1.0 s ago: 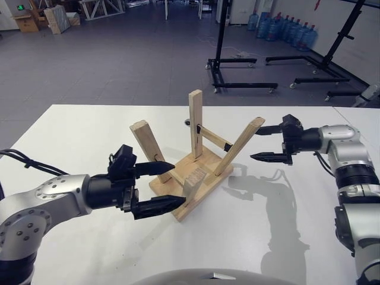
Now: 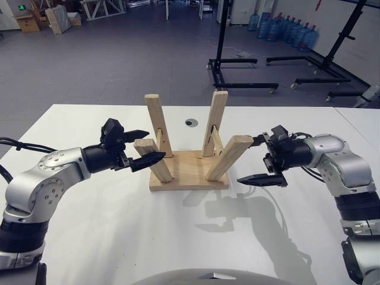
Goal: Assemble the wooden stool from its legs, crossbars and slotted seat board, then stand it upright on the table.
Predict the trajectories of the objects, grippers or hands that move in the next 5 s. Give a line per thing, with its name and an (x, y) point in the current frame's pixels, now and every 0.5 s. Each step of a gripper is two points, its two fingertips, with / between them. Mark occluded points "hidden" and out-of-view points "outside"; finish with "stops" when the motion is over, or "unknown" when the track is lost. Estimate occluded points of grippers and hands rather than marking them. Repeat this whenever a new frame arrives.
wooden stool: (191, 150) (189, 150) (188, 150) (189, 157) (188, 166) (192, 179) (194, 175) (195, 174) (195, 174) (195, 174) (195, 166)
left gripper: (150, 133)/(166, 154) (151, 134)/(163, 157) (154, 137)/(162, 160) (158, 132)/(162, 143) (158, 118)/(161, 118) (161, 131)/(165, 127) (135, 109)/(141, 96) (111, 193)/(121, 206) (132, 201)/(142, 223) (157, 187)/(168, 210) (157, 179)/(166, 193)
right gripper: (242, 144)/(237, 180) (228, 141)/(226, 174) (217, 140)/(217, 167) (219, 134)/(219, 148) (218, 123)/(217, 125) (216, 131)/(213, 129) (232, 110)/(234, 100) (280, 162)/(281, 176) (260, 180)/(258, 201) (229, 185)/(226, 206) (234, 178)/(229, 192)

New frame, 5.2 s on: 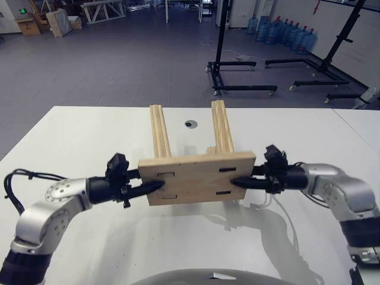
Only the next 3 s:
wooden stool: (195, 162) (192, 118) (190, 115) (189, 118) stops
left gripper: (156, 172)/(165, 182) (156, 104)/(160, 98) (151, 97)/(153, 88) (149, 95)/(153, 80) (138, 100)/(145, 82) (122, 109)/(130, 90) (105, 118)/(116, 99)
right gripper: (236, 171)/(230, 181) (229, 105)/(224, 99) (229, 96)/(226, 88) (230, 96)/(227, 87) (239, 103)/(236, 91) (253, 112)/(250, 94) (267, 121)/(264, 97)

